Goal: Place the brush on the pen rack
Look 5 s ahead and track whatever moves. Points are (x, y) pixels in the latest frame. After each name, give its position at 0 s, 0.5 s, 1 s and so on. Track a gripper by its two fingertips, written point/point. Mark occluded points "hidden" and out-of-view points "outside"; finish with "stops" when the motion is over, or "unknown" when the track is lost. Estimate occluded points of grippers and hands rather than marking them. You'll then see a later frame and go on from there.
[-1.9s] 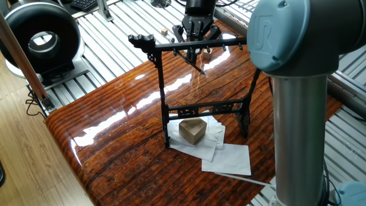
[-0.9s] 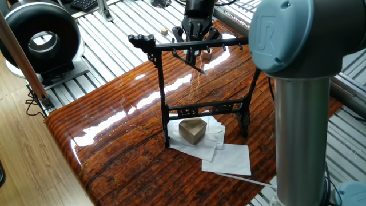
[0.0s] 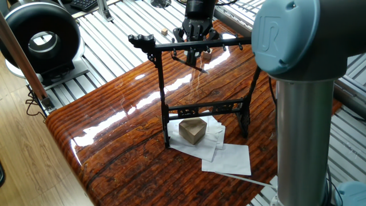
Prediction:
calligraphy brush: (190, 65) (187, 65) (181, 64) (187, 58) (191, 53) (192, 48) (191, 46) (190, 45) (190, 46) (193, 47) (194, 48)
gripper: (191, 65)/(190, 65) (189, 66)/(189, 66) (182, 64)/(181, 64) (185, 59)/(185, 59) (191, 53)/(191, 52) (194, 49)/(193, 49) (193, 46)/(192, 46) (191, 46)/(191, 46) (191, 46)/(191, 46) (194, 47)/(193, 47) (195, 48)/(194, 48)

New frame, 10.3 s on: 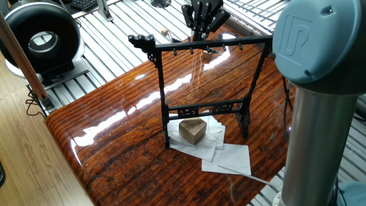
gripper: (198, 48)/(197, 48) (200, 48)/(200, 48) (201, 48)/(201, 48) (201, 48)/(201, 48) (205, 50)/(204, 50) (204, 49)/(204, 49) (199, 47)/(199, 47) stops

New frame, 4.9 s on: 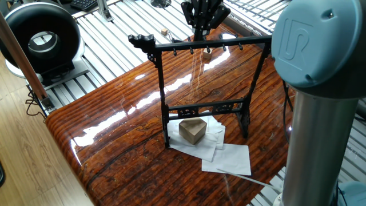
calligraphy brush: (197, 45) (198, 45) (198, 45) (198, 44) (195, 41) (192, 38) (195, 40) (193, 43) stops
gripper: (199, 45)/(199, 45) (200, 45)/(200, 45) (200, 45)/(200, 45) (199, 43)/(199, 43) (190, 39)/(190, 39) (190, 38)/(190, 38) (196, 41)/(196, 40) (194, 45)/(194, 45) (192, 47)/(192, 47) (194, 46)/(193, 46) (194, 44)/(194, 44)

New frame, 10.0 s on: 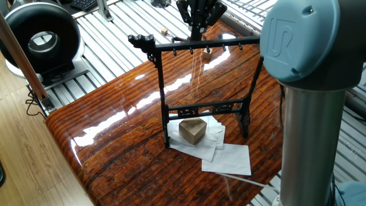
calligraphy brush: (196, 42) (195, 43) (195, 43) (194, 43) (193, 42) (190, 36) (185, 37) (185, 42) (185, 48) (188, 57) (188, 57)
gripper: (196, 43)/(196, 43) (196, 43)/(195, 43) (195, 44)/(195, 44) (195, 44)/(194, 44) (193, 43)/(192, 43) (190, 37)/(190, 37) (180, 38)/(180, 38) (183, 42)/(183, 41) (181, 44)/(182, 38) (193, 40)/(193, 40) (206, 40)/(206, 39)

